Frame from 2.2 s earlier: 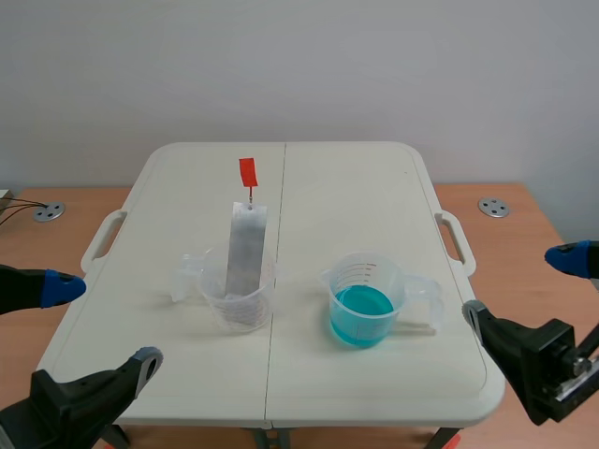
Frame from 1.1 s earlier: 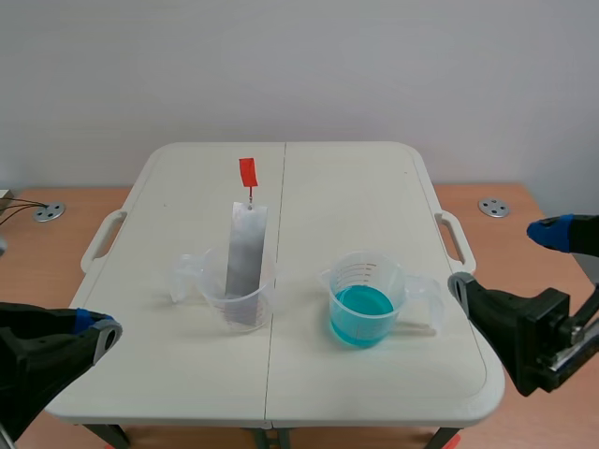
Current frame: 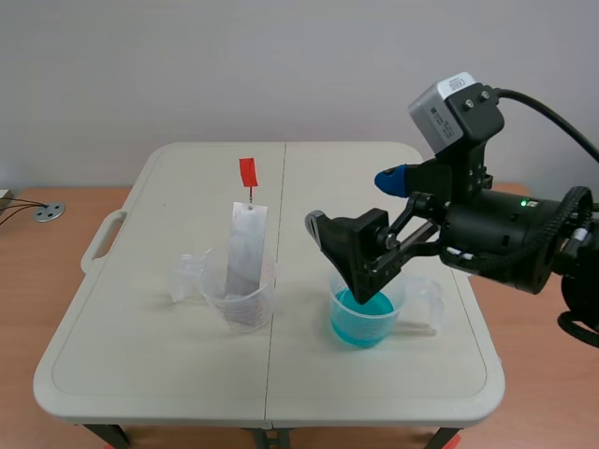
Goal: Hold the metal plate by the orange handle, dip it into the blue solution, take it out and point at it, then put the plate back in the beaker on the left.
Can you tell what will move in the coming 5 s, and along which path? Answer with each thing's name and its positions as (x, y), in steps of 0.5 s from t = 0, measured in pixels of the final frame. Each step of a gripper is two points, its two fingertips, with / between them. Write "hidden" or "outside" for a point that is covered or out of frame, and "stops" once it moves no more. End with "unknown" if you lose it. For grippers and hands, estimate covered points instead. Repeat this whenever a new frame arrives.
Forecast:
metal plate with orange handle: (245, 254) (245, 254) (245, 254) (245, 254) (245, 254) (245, 254) (242, 254) (234, 254) (228, 254) (215, 243) (206, 220)
robot's right gripper: (320, 218)/(383, 185) (286, 194)/(345, 173) (254, 180)/(310, 164) (211, 174)/(269, 161) (209, 177)/(265, 167) (202, 187)/(247, 175) (215, 176)/(233, 172) (218, 174)/(218, 174) (207, 177)/(208, 177) (186, 166)/(187, 166) (162, 146)/(162, 146)

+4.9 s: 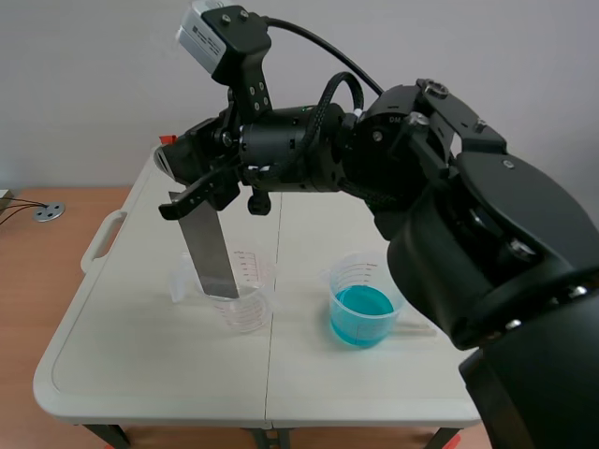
metal plate with orange handle: (203, 232) (217, 170) (243, 160) (328, 142) (360, 144) (378, 150) (397, 156) (397, 155) (398, 155) (397, 156) (400, 163)
robot's left gripper: outside outside outside outside (25, 295)/(25, 295) (162, 276)/(162, 276) (220, 255)/(220, 255) (276, 239)/(276, 239) (317, 245)/(317, 245) (318, 243)/(318, 243) (187, 209)/(187, 209)
robot's right gripper: (167, 157)/(167, 157) (170, 77)/(171, 77) (202, 48)/(202, 48) (303, 21)/(304, 21) (385, 14)/(385, 14) (397, 35)/(397, 34) (402, 43)/(403, 43) (402, 43)/(403, 42) (402, 43)/(403, 42) (402, 43)/(403, 42) (402, 49)/(402, 48)

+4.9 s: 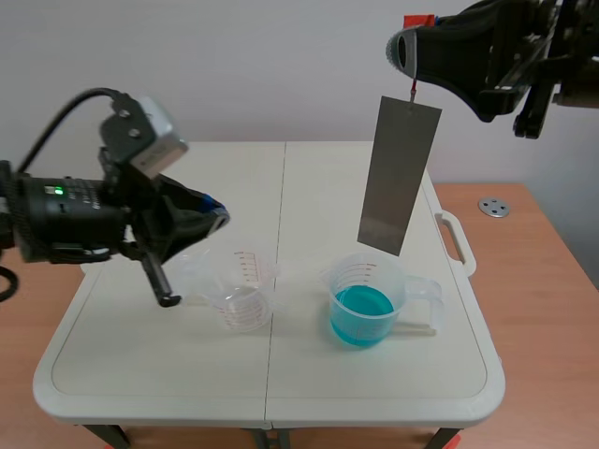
metal plate with orange handle: (399, 159) (405, 178) (386, 213) (384, 239) (379, 268) (380, 270) (380, 270) (380, 270) (378, 265) (374, 252) (385, 206)
robot's left gripper: (226, 218)/(226, 218) (24, 272)/(24, 272) outside outside outside outside outside outside outside outside outside
robot's right gripper: (402, 48)/(402, 48) (408, 75)/(408, 74) (391, 125)/(391, 125) (384, 161)/(384, 161) (378, 198)/(378, 198) (381, 201)/(381, 201) (381, 201)/(381, 201) (381, 201)/(381, 201) (381, 201)/(381, 201) (369, 179)/(369, 179) (376, 123)/(376, 123)

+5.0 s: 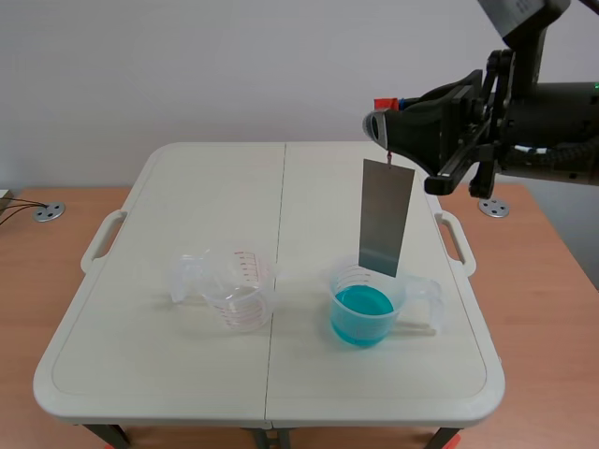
metal plate with orange handle: (385, 206) (386, 178) (374, 161) (372, 154) (371, 155) (370, 155) (366, 154) (366, 154) (338, 126) (261, 111) (214, 103)
robot's left gripper: outside outside (42, 228)/(42, 228) (202, 221)/(202, 221) (255, 249)/(255, 249) (271, 239)/(271, 239) (264, 239)/(264, 239) (84, 198)/(84, 198) outside outside outside
robot's right gripper: (376, 123)/(376, 123) (380, 80)/(381, 80) (367, 45)/(367, 45) (366, 44)/(366, 43) (366, 44)/(366, 43) (366, 43)/(366, 43) (365, 38)/(365, 37) (364, 36)/(365, 36) (336, 2)/(337, 2) outside outside

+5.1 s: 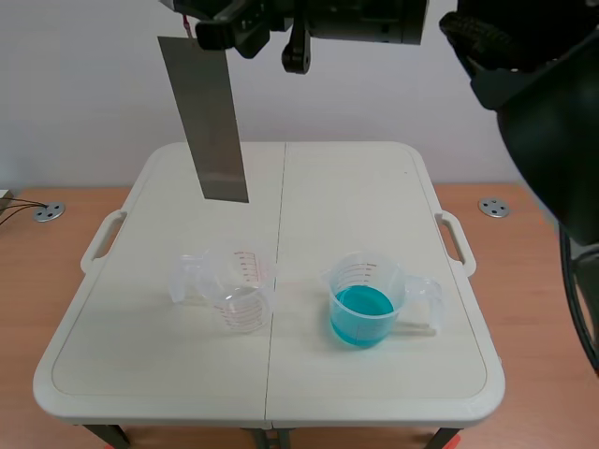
metal plate with orange handle: (205, 101) (210, 127) (216, 152) (221, 178) (212, 215) (216, 240) (224, 265) (231, 266) (237, 260) (243, 254) (245, 254)
robot's right gripper: outside (151, 26)/(152, 26) (171, 64)/(172, 64) (190, 89)/(191, 89) (181, 135)/(181, 135) (181, 169)/(182, 168) (190, 207)/(191, 207) (191, 207)/(191, 206) (195, 209)/(197, 208) (209, 202)/(257, 177) (231, 198)/(289, 168)

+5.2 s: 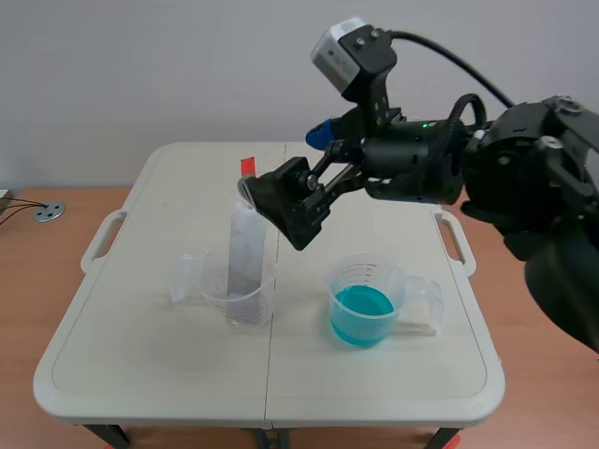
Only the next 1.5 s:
robot's left gripper: outside outside outside/(15, 387) (3, 263)/(99, 344)
robot's right gripper: (252, 180)/(313, 139) (333, 210)/(406, 156) (388, 310)/(467, 242) (406, 326)/(485, 257)

